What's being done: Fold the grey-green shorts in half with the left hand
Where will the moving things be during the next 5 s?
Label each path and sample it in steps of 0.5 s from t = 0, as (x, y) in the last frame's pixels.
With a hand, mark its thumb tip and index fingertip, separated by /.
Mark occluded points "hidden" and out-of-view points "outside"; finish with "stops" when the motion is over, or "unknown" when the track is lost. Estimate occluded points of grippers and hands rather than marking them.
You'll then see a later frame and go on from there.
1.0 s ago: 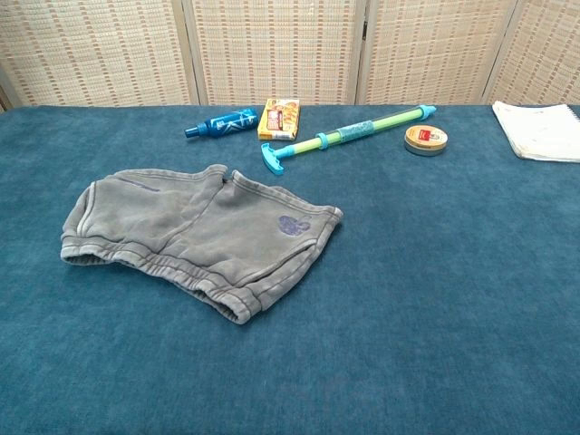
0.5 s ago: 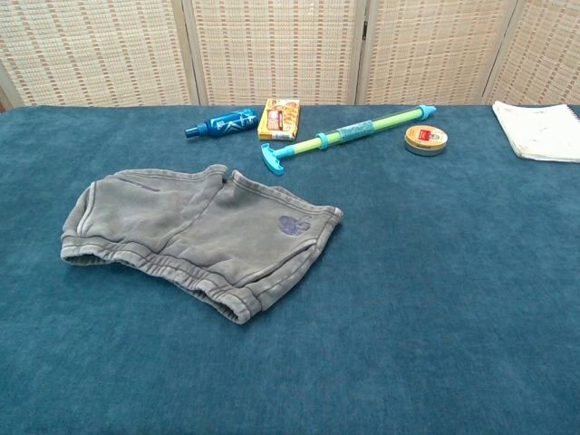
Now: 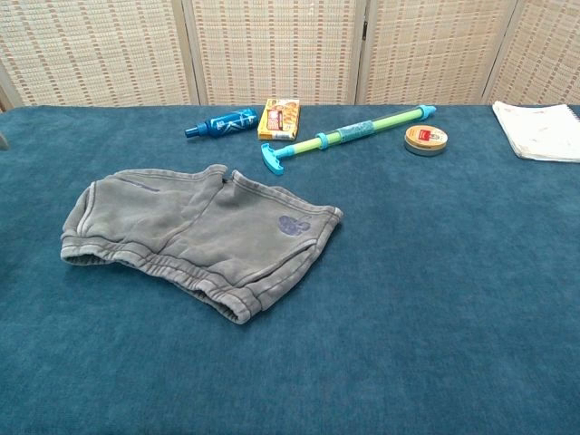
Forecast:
grey-green shorts: (205, 232) (205, 232) (205, 232) (207, 232) (207, 232) (210, 230) (223, 229) (245, 231) (252, 235) stops
left robot hand: outside (37, 212)/(69, 165) (72, 214)/(107, 172) (97, 210)/(130, 176) (107, 204)/(124, 186) (116, 194)/(130, 181) (159, 189)/(181, 172) (224, 199)/(251, 180) (262, 226)/(291, 208) (283, 236)/(307, 222) (285, 244)/(350, 177)

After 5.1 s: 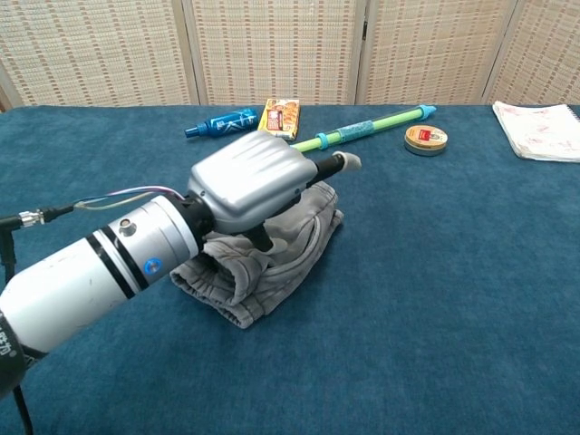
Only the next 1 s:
left robot hand: (285, 246)/(359, 167) (195, 192)/(227, 91) (17, 204)/(34, 105)

